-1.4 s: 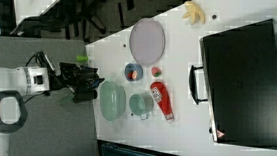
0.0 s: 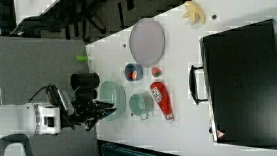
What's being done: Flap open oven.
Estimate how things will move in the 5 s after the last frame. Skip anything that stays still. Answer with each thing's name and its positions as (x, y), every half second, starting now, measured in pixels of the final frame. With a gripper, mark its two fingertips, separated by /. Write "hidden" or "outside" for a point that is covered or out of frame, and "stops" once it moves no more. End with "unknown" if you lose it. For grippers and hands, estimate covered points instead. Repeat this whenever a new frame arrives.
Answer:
oven door with black handle: (203, 84) (203, 84) (203, 84) (203, 84) (203, 84) (202, 84) (200, 84) (199, 83) (197, 83) stops
black robot gripper: (116, 109)/(114, 104) (145, 103)/(142, 100) (174, 96)/(171, 96) (202, 89)/(200, 91) (205, 89)/(203, 91) (204, 89)/(202, 90) (200, 87)/(197, 88) (195, 88)/(193, 88) (191, 88)/(188, 89) (185, 86)/(182, 87) (167, 87)/(164, 87)

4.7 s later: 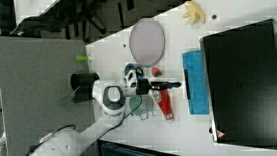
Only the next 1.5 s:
black robot gripper: (181, 84)/(179, 85) (155, 89)/(152, 89) (128, 94)/(126, 92) (105, 99)/(103, 95)

